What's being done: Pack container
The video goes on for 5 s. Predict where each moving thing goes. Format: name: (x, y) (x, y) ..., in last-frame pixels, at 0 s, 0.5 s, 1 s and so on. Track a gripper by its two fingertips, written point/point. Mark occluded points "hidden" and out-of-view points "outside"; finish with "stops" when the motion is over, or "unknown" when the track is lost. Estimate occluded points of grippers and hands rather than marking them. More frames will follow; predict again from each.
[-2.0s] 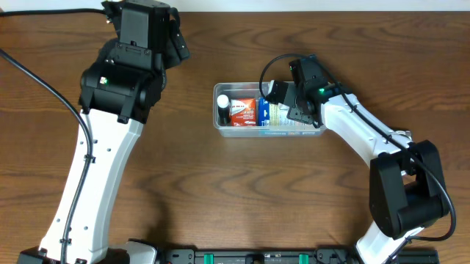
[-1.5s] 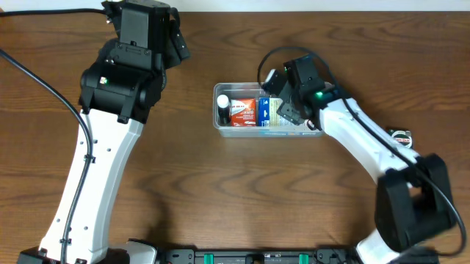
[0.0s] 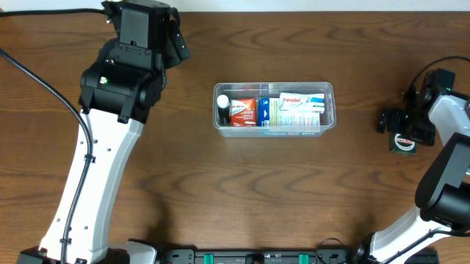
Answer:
robot's right gripper: (379, 129)/(411, 139) (379, 125)/(409, 135) (391, 125)/(424, 135) (384, 137)/(415, 148) (375, 124)/(402, 132) (374, 130)/(402, 134) (373, 132)/(399, 134) (373, 131)/(398, 134) (374, 132)/(396, 134) (369, 133)/(392, 135) (368, 134)/(391, 134)

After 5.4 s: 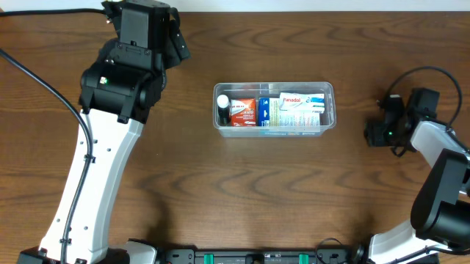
small dark green Zam-Buk box: hidden hidden (341, 89) (269, 87) (268, 92) (266, 96) stops
robot's right gripper: (366, 135)/(386, 134) (366, 113)/(387, 112) (324, 89)/(346, 86) (260, 92)/(280, 86) (259, 98)/(279, 94) (257, 98)/(276, 96) (255, 101)/(274, 99) (256, 103)/(275, 101) (257, 103)/(278, 100) (256, 103)/(280, 100) (259, 100)/(279, 98)

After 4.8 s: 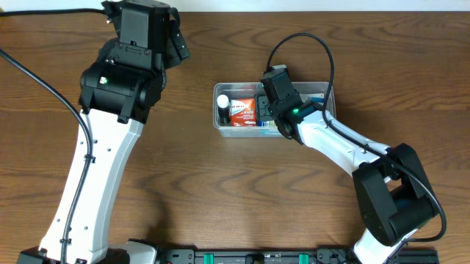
robot's right gripper: (259, 101)/(281, 99) (263, 99)/(263, 99) (258, 98)/(258, 98) (254, 99)/(254, 99) (257, 107)/(257, 107) (251, 92)/(251, 92) (249, 104)/(249, 104) (253, 104)/(253, 104) (247, 86)/(247, 86) (342, 62)/(343, 62) (403, 144)/(421, 142)

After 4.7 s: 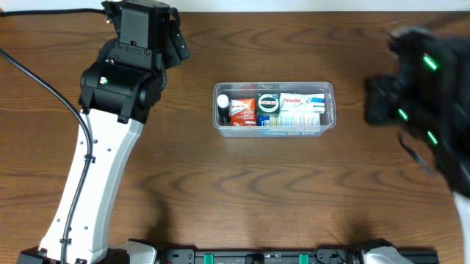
robot's left gripper: (123, 47)/(168, 31) (123, 47)/(168, 31) (123, 47)/(168, 31) (123, 47)/(168, 31) (123, 47)/(168, 31) (123, 47)/(168, 31) (123, 47)/(168, 31) (123, 47)/(168, 31) (123, 47)/(168, 31) (123, 47)/(168, 31) (127, 74)/(170, 61)
robot's right gripper: (368, 83)/(373, 83) (402, 203)/(458, 192) (395, 252)/(447, 238) (398, 248)/(450, 236) (372, 180)/(426, 164) (341, 145)/(390, 132) (335, 147)/(379, 136) (333, 152)/(374, 143) stops

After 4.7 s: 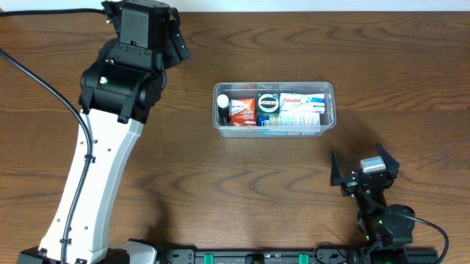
robot's left gripper: (123, 47)/(168, 31) (123, 102)/(166, 89) (129, 153)/(165, 140) (122, 161)/(155, 146) (119, 154)/(154, 144) (125, 149)/(165, 148) (126, 150)/(166, 149) (116, 153)/(155, 147) stops

